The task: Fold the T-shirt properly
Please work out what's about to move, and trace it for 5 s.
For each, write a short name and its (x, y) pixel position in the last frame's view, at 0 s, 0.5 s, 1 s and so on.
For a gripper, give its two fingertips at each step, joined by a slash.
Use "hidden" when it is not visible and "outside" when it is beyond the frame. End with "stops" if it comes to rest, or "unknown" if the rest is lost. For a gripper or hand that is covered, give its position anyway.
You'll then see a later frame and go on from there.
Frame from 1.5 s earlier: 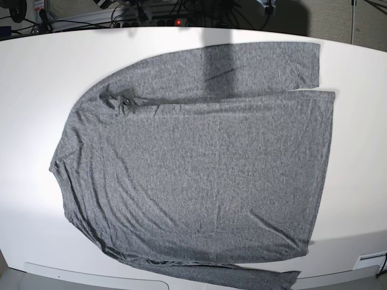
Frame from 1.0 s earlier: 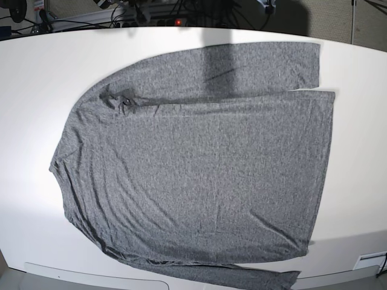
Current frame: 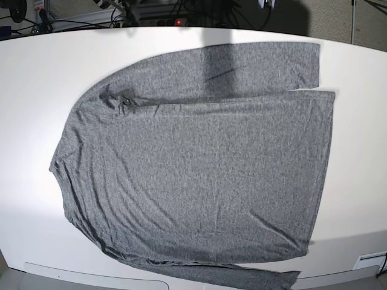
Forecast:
robot's left gripper: outside outside outside (293, 17)/(292, 16) (299, 45)/(295, 38) (292, 48)/(288, 38) (290, 50)/(286, 40) (291, 53)/(286, 44) (288, 49)/(288, 49) stops
robot's right gripper: (148, 5)/(147, 5) outside outside (78, 7)/(77, 7) (73, 29)/(72, 30) (71, 29)/(71, 29) (68, 30)/(68, 31) (68, 30)/(68, 31) (68, 30)/(68, 31) (95, 45)/(84, 64) (117, 48)/(112, 67)

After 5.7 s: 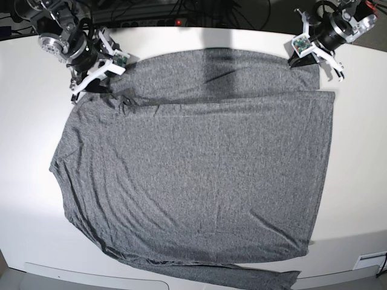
grey long-sleeved T-shirt: (202, 166) (200, 170) (199, 174) (197, 178) stops
robot's left gripper: (287, 49)/(287, 49) (287, 49)/(287, 49) (286, 45)/(286, 44) (312, 98)/(312, 98) (308, 114)/(307, 114) (302, 126)/(301, 125) (334, 144)/(323, 134) (329, 111)/(322, 97) (311, 97)/(307, 83) (309, 88)/(309, 87) (309, 88)/(309, 87)
robot's right gripper: (115, 63)/(111, 81) (119, 64)/(118, 70) (112, 70)/(112, 71) (100, 99)/(99, 100) (112, 120)/(111, 120) (107, 131)/(106, 132) (109, 141)/(98, 154) (99, 113)/(90, 127) (98, 106)/(89, 120) (98, 106)/(89, 120) (102, 101)/(93, 115)

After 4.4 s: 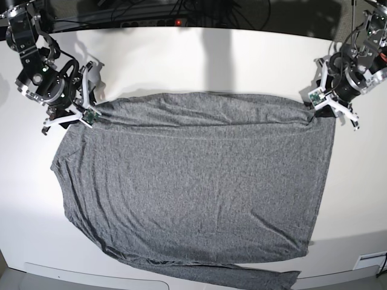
grey long-sleeved T-shirt: (197, 180) (197, 180) (197, 180) (197, 180) (198, 181) (194, 173) (188, 169) (190, 183) (196, 191) (200, 195) (199, 197)
robot's left gripper: (312, 98)/(309, 88) (309, 88)/(309, 87) (308, 88)/(307, 87) (308, 88)/(307, 87) (308, 88)/(308, 88) (306, 64)/(305, 64) (310, 101)/(310, 100) (315, 122)/(315, 122) (320, 137)/(319, 137) (321, 144)/(321, 144) (323, 156)/(322, 155)
robot's right gripper: (98, 106)/(89, 120) (101, 102)/(93, 116) (104, 85)/(99, 101) (108, 97)/(105, 112) (109, 106)/(109, 111) (86, 98)/(85, 99) (78, 111)/(77, 112) (89, 133)/(89, 134) (92, 154)/(92, 155) (88, 159)/(88, 159) (81, 175)/(81, 175)

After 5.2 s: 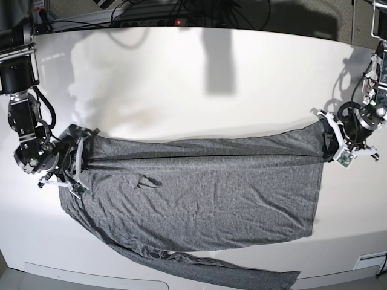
grey long-sleeved T-shirt: (197, 197) (197, 195) (197, 195) (197, 195) (197, 191) (203, 170) (195, 141) (189, 125) (186, 122) stops
robot's left gripper: (323, 155)/(322, 154) (325, 158)/(316, 151) (322, 156)/(320, 155) (304, 149)/(303, 149) (303, 135)/(303, 135) (319, 111)/(319, 111) (318, 73)/(317, 73) (313, 59)/(313, 59) (326, 66)/(326, 66) (337, 112)/(337, 112) (337, 167)/(328, 166)
robot's right gripper: (86, 170)/(86, 170) (84, 169)/(78, 176) (89, 191)/(84, 195) (87, 163)/(86, 164) (86, 144)/(86, 145) (94, 109)/(94, 109) (79, 71)/(78, 72) (67, 60)/(67, 61) (61, 61)/(60, 61) (56, 105)/(55, 105) (57, 136)/(47, 140)

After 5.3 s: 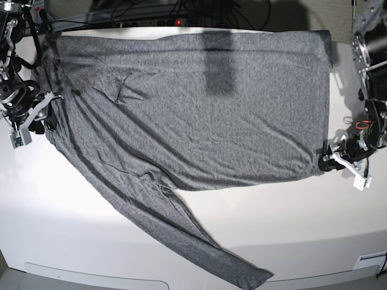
robot's left gripper: (324, 165)/(317, 166) (313, 166)/(306, 167) (309, 164)/(308, 164) (301, 169)/(301, 169) (292, 169)/(291, 169) (292, 169)/(292, 169) (292, 169)/(292, 169) (292, 169)/(292, 169) (292, 168)/(292, 169) (294, 172)/(294, 172) (303, 189)/(303, 189)
robot's right gripper: (57, 135)/(47, 139) (57, 135)/(47, 139) (57, 135)/(47, 139) (90, 160)/(74, 169) (95, 209)/(78, 215) (107, 195)/(92, 200) (108, 185)/(93, 190) (108, 178)/(99, 181) (104, 180)/(103, 180) (101, 184)/(100, 184) (85, 207)/(84, 207)

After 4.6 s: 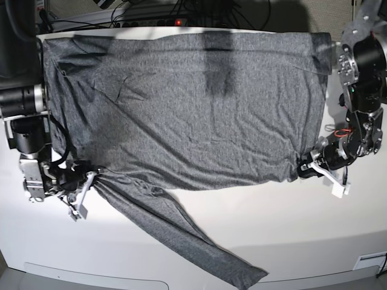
grey long-sleeved T-shirt: (181, 121) (181, 120) (180, 118) (178, 114) (176, 109) (174, 104) stops
robot's left gripper: (297, 173)/(296, 173) (304, 189)/(303, 189) (307, 168)/(306, 168) (318, 149)/(318, 149) (317, 130)/(317, 129) (320, 107)/(320, 106) (325, 100)/(314, 94) (329, 112)/(315, 105) stops
robot's right gripper: (98, 185)/(97, 185) (81, 208)/(80, 209) (80, 174)/(79, 174) (67, 154)/(66, 155) (50, 127)/(49, 127) (57, 107)/(56, 107) (60, 107)/(50, 112) (64, 174)/(50, 177) (101, 198)/(88, 200) (124, 197)/(111, 201) (127, 191)/(114, 195)

